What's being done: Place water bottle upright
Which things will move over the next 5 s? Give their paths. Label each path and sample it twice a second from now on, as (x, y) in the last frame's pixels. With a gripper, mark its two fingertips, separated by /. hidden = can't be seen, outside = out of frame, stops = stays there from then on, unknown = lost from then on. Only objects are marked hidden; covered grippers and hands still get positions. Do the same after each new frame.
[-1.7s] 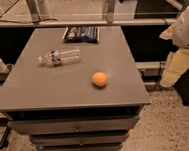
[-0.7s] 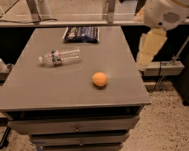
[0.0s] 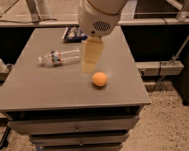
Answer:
clear plastic water bottle: (61, 57) (61, 57) (61, 57) (61, 57) (61, 57) (61, 57) (61, 57) (61, 57) (62, 55) (65, 51) (67, 48)
robot gripper with yellow fingers: (87, 75)/(91, 28) (79, 70)/(83, 29) (70, 66)/(75, 30) (63, 63)/(69, 33) (58, 66)/(63, 36) (52, 68)/(58, 40) (52, 69)/(57, 42) (54, 68)/(57, 46) (56, 63)/(57, 51) (58, 58)/(59, 46) (60, 54)/(62, 41)

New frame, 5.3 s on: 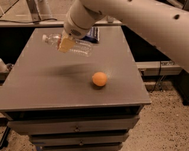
clear plastic water bottle: (69, 45) (68, 36) (67, 26) (69, 29) (72, 37) (74, 42) (76, 43) (77, 43) (78, 43) (79, 44) (80, 43)
robot gripper with yellow fingers: (61, 51)/(64, 38) (59, 40)/(64, 28) (58, 30)/(64, 17) (60, 31)/(66, 21) (64, 38)/(71, 29) (67, 41)/(74, 33) (69, 42)/(76, 35) (70, 42)/(77, 35) (71, 42)/(78, 35) (72, 43)/(79, 36) (72, 47)/(83, 34)

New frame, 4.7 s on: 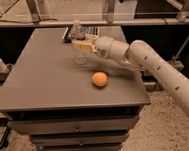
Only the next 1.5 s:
robot gripper with yellow fingers: (72, 43)/(80, 35) (72, 49)/(85, 34) (76, 52)/(92, 33) (82, 55)/(101, 33)

